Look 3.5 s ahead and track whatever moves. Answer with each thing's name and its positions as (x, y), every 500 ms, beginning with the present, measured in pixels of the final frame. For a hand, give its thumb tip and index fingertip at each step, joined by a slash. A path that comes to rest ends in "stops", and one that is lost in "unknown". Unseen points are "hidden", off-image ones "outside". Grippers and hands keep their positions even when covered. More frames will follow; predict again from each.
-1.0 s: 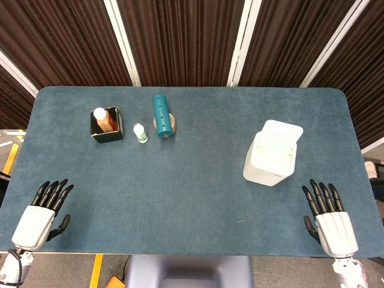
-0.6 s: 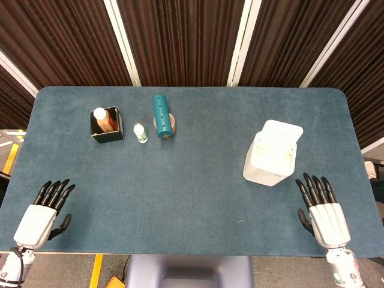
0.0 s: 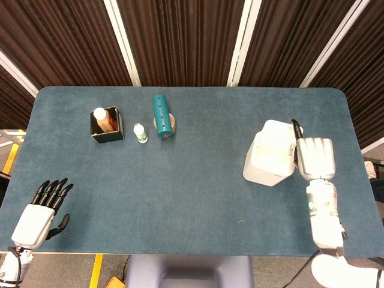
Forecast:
right hand: (296, 152)/(293, 121) (293, 133)/(292, 109) (289, 139)/(287, 118) (289, 151)/(284, 132) (283, 175)/(274, 155) (281, 177)/(272, 157) (300, 202)/(294, 175) (311, 217)/(307, 185)

